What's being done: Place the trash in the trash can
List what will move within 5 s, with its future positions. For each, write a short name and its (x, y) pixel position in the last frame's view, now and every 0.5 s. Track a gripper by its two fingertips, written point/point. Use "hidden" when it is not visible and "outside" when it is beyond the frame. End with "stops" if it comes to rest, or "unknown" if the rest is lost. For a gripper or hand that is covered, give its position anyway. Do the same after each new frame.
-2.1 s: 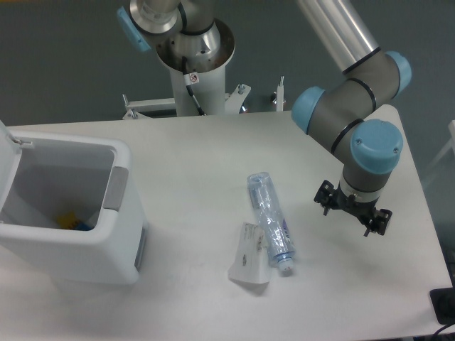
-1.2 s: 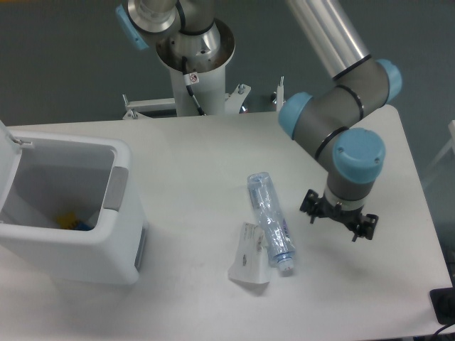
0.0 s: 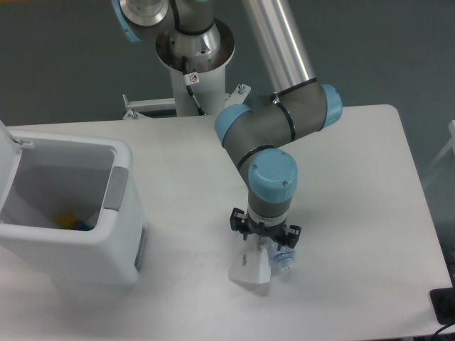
white paper wrapper: (250, 256) (243, 265) (223, 257) (162, 221) (108, 201) (78, 203) (72, 208) (74, 213) stops
gripper: (274, 243)/(248, 235) (250, 242)/(250, 242) (230, 230)/(230, 230) (186, 196)/(186, 196) (97, 152)/(97, 152) (92, 162)/(56, 142) (103, 170)/(53, 142) (236, 210)/(185, 196) (290, 231)/(245, 225) (321, 233)/(281, 231) (309, 245)/(271, 244)

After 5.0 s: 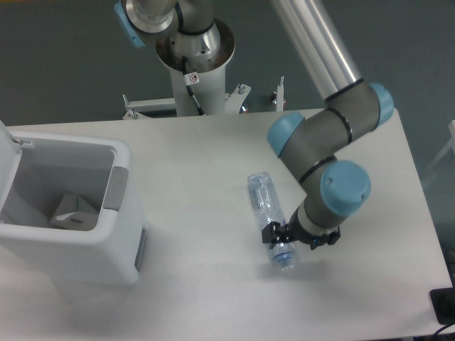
clear plastic bottle: (271, 222) (271, 222) (275, 223) (283, 227) (275, 236) (254, 245) (183, 203) (85, 183) (33, 181) (64, 213) (84, 229)
gripper: (309, 245)/(271, 244) (298, 248)/(261, 247) (286, 248)/(270, 248) (295, 250)/(279, 250) (295, 269)/(277, 267) (271, 270)/(252, 260) (200, 227)/(179, 207) (95, 191)/(75, 166) (23, 206)/outside (45, 216)/(4, 160) (190, 245)/(143, 198)

